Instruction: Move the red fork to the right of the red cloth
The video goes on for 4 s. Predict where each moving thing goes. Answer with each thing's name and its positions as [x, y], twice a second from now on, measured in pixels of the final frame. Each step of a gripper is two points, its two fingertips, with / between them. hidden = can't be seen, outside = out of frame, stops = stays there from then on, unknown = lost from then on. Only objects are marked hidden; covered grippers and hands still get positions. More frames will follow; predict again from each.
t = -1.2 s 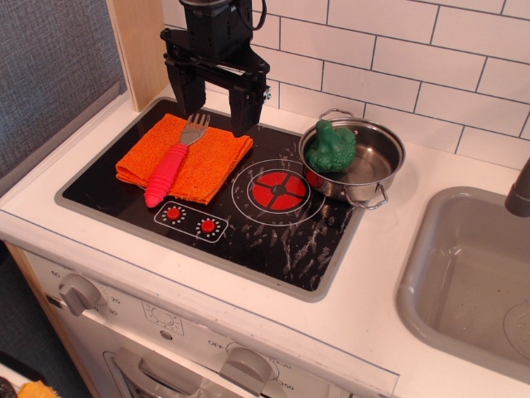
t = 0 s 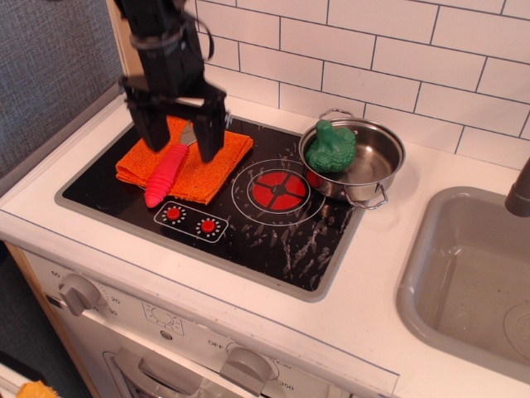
red-handled fork: [175, 161] [175, 161] [175, 161] [185, 161] [203, 160] [221, 160] [246, 172] [263, 189] [265, 194]
black robot gripper: [157, 150]/[209, 161] [148, 158]/[196, 169] [139, 167]/[184, 177] [149, 170]/[189, 180] [171, 170]/[207, 180] [193, 171]/[224, 179] [221, 183]/[249, 192] [235, 197]/[270, 210] [217, 173]/[268, 188]

